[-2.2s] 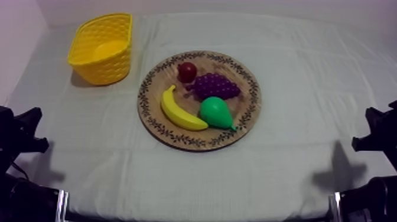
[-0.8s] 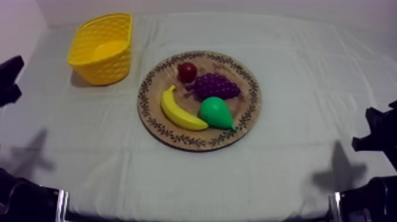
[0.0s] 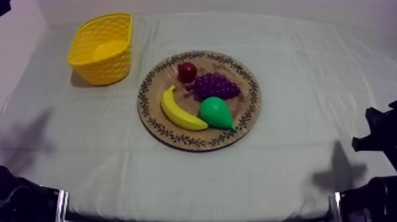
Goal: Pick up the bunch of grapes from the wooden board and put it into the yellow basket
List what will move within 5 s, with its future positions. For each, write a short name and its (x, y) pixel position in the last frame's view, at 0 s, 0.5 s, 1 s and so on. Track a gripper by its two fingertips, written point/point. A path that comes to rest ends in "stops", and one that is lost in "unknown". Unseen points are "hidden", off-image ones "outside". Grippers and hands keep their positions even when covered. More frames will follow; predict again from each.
robot's left gripper: outside outside outside (153, 4)/(153, 4) (173, 17)/(173, 17) (178, 29)/(178, 29) (164, 28)/(185, 59) (170, 36)/(192, 70) (184, 44)/(203, 78) (194, 53)/(211, 83) (199, 62)/(214, 91)

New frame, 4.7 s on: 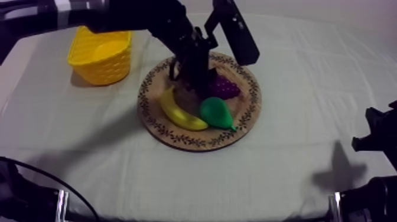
purple bunch of grapes: (215, 87) (215, 87) (215, 87) (215, 87) (214, 87) (213, 86) (212, 84) (211, 82) (202, 74) (163, 37) (124, 8)
robot's left gripper: (196, 57)/(212, 85) (202, 66)/(215, 94) (205, 71)/(218, 98) (206, 74)/(219, 100) (206, 75)/(219, 99) (205, 76)/(217, 97) (203, 74)/(216, 96) (195, 71)/(212, 93) (192, 69)/(214, 93) (159, 25)/(186, 43) outside/(138, 6)

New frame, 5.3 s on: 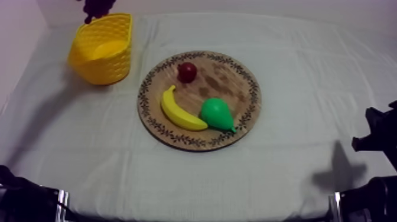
purple bunch of grapes: (99, 2) (99, 14) (99, 26) (100, 35) (105, 47) (105, 53) (101, 52) stops
robot's left gripper: outside (80, 9)/(104, 9) (90, 26)/(113, 26) (92, 38)/(114, 38) (88, 40)/(115, 39) (87, 37)/(115, 37) (84, 35)/(103, 35) (60, 59)/(66, 59) (46, 90)/(47, 90) (43, 111)/(43, 111) (37, 111)/(37, 111)

